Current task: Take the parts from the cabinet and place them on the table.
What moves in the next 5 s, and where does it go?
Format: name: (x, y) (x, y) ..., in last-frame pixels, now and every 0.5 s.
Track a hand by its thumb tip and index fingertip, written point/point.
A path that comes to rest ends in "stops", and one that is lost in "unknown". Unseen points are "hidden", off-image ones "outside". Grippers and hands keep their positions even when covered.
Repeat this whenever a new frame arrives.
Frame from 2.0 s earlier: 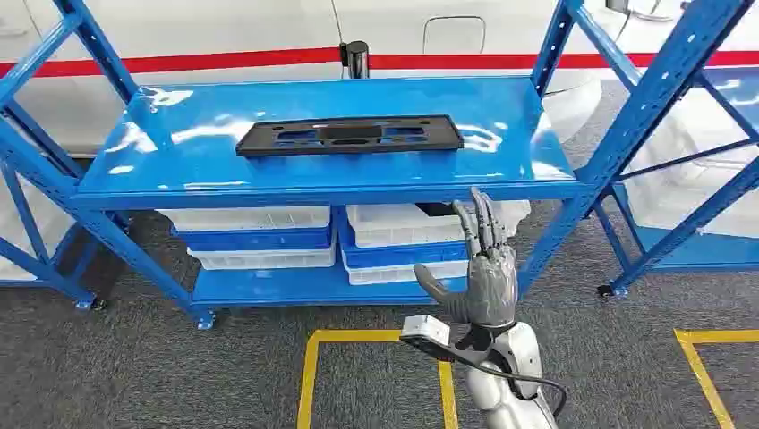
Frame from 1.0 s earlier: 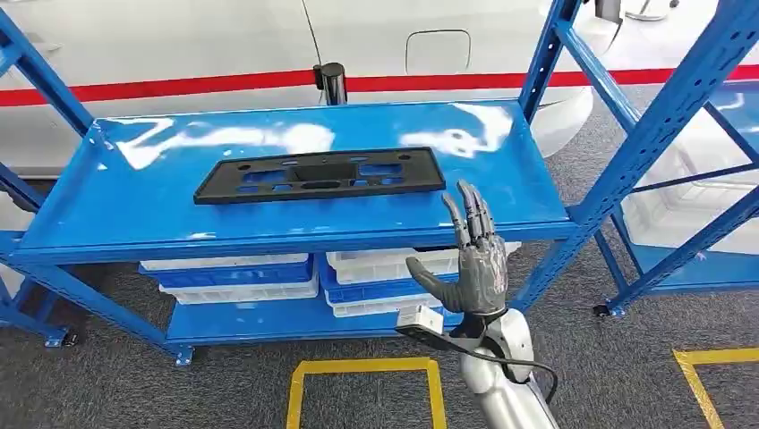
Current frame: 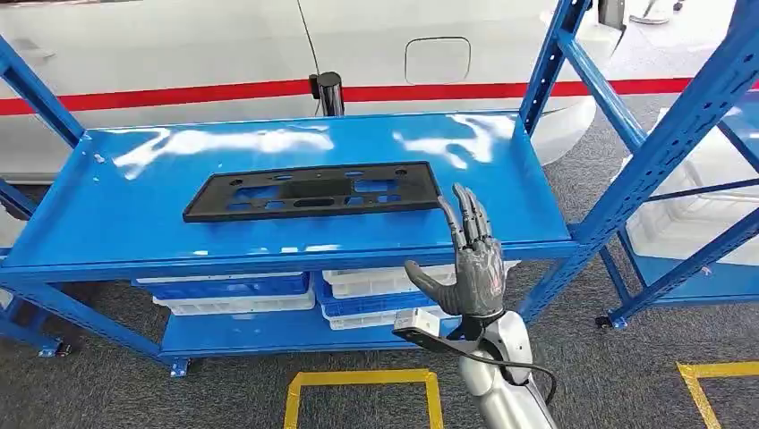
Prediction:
black license plate holder: (315, 191) (339, 205) (325, 229) (344, 239) (343, 243) (347, 242) stops
robot hand: (408, 263)/(439, 197) (406, 263)/(435, 197) (403, 258)/(434, 196) (398, 260)/(428, 194) (386, 283)/(405, 218) (355, 324)/(350, 260) (337, 312)/(314, 247) (334, 287)/(311, 220) (335, 290)/(310, 224) (339, 281)/(314, 218) (344, 272)/(318, 212)

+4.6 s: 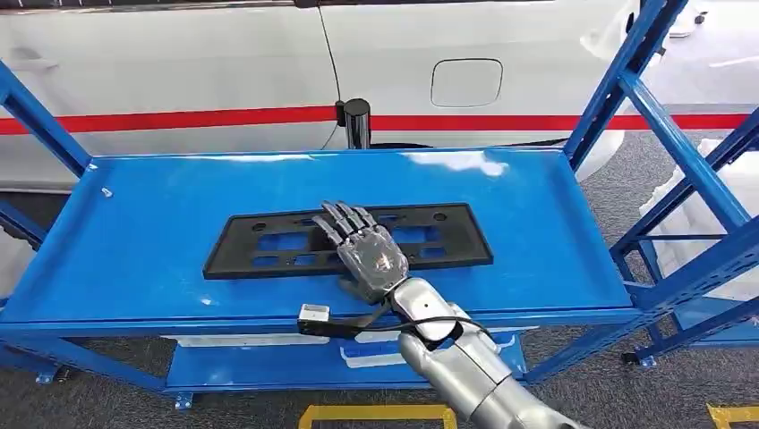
robot hand: (340, 280)/(314, 217) (345, 271)/(319, 211) (349, 261)/(323, 205) (353, 260)/(328, 204) (356, 262)/(332, 205) (356, 260)/(331, 204) (354, 260)/(330, 203) (351, 260)/(328, 203) (350, 260)/(327, 202) (351, 260)/(330, 200) (356, 260)/(337, 198)

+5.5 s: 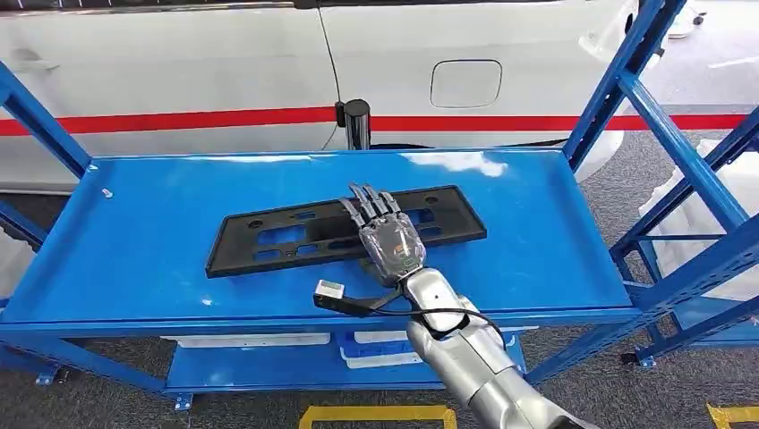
black license plate holder: (346, 230) (346, 230) (346, 230) (346, 230) (346, 230) (344, 227) (342, 224) (356, 164) (371, 104) (355, 79) (318, 79)
robot hand: (359, 261)/(340, 199) (359, 261)/(340, 200) (358, 261)/(345, 198) (351, 262)/(344, 196) (351, 261)/(344, 193) (353, 252)/(345, 210) (355, 244)/(345, 226) (378, 192)/(369, 171) (401, 140)/(393, 115) (400, 123)/(389, 95) (382, 128)/(368, 99)

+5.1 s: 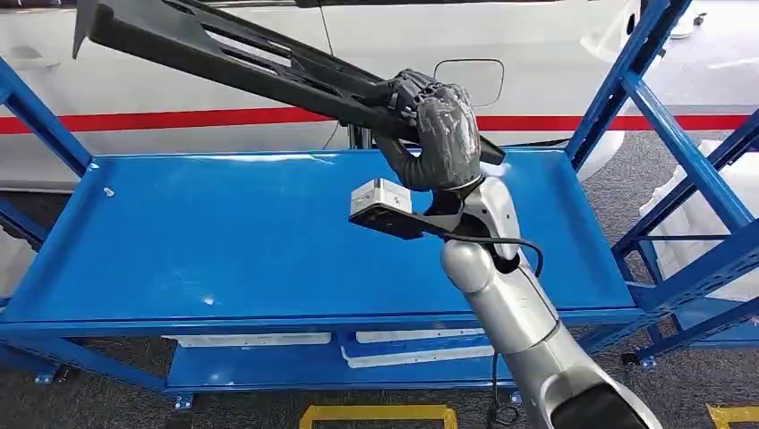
black license plate holder: (311, 79) (300, 86) (293, 92) (297, 93) (302, 94) (308, 98) (316, 102) (323, 107) (327, 108) (333, 108) (338, 111)
robot hand: (378, 129)/(364, 100) (370, 134)/(359, 106) (363, 139)/(355, 111) (366, 138)/(358, 111) (368, 138)/(361, 110) (373, 141)/(367, 114) (381, 146)/(375, 120) (389, 152)/(383, 126) (392, 155)/(386, 128) (396, 157)/(391, 131) (401, 158)/(396, 132)

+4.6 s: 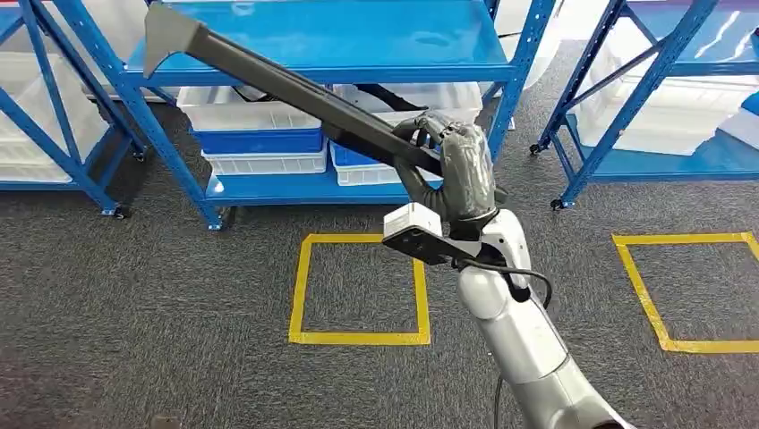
black license plate holder: (334, 108) (339, 111) (344, 115) (351, 116) (353, 118) (348, 114) (354, 117) (345, 117) (336, 119) (323, 116) (310, 112)
robot hand: (397, 158)/(393, 132) (401, 158)/(397, 132) (406, 158)/(402, 132) (411, 160)/(408, 134) (413, 160)/(409, 134) (407, 155)/(403, 129) (412, 160)/(408, 136) (403, 160)/(400, 136) (393, 160)/(390, 136) (380, 158)/(379, 132) (370, 156)/(370, 129)
human hand on the right: outside outside outside outside outside outside (36, 205)/(55, 212) (69, 189)/(85, 196) (118, 165)/(132, 173) (173, 143)/(185, 152) (223, 126)/(234, 137)

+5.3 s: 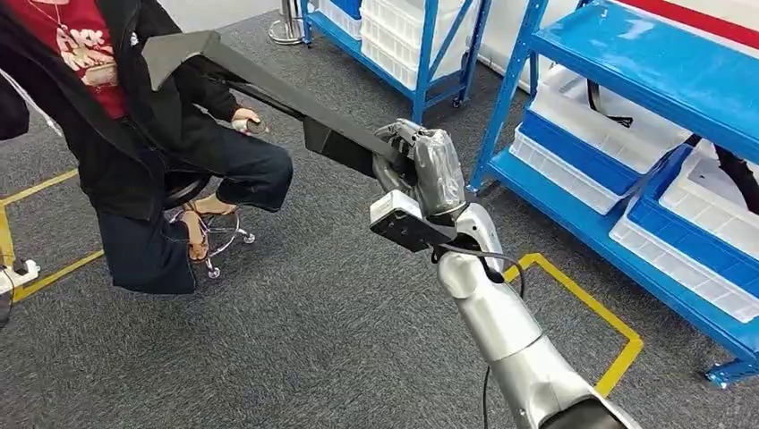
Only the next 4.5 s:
black license plate holder: (320, 117) (319, 117) (321, 122) (322, 123) (323, 124) (329, 129) (338, 128) (346, 116) (342, 94) (336, 69)
robot hand: (376, 160)/(376, 134) (374, 161)/(375, 134) (376, 165)/(376, 139) (376, 165)/(376, 139) (377, 166)/(377, 139) (382, 167)/(382, 141) (390, 164)/(390, 139) (397, 153)/(397, 128) (394, 128)/(395, 104) (389, 101)/(390, 77)
human hand on the left: outside (62, 1)/(71, 5) (142, 0)/(152, 2) outside outside outside outside outside outside outside
human hand on the right: (257, 120)/(267, 130) (292, 120)/(299, 129) (351, 111)/(357, 122) (384, 113)/(390, 124) (417, 114)/(422, 126) (461, 121)/(465, 134) (504, 132)/(507, 145) (537, 141)/(539, 154) (576, 158)/(578, 172) (618, 177)/(618, 192)

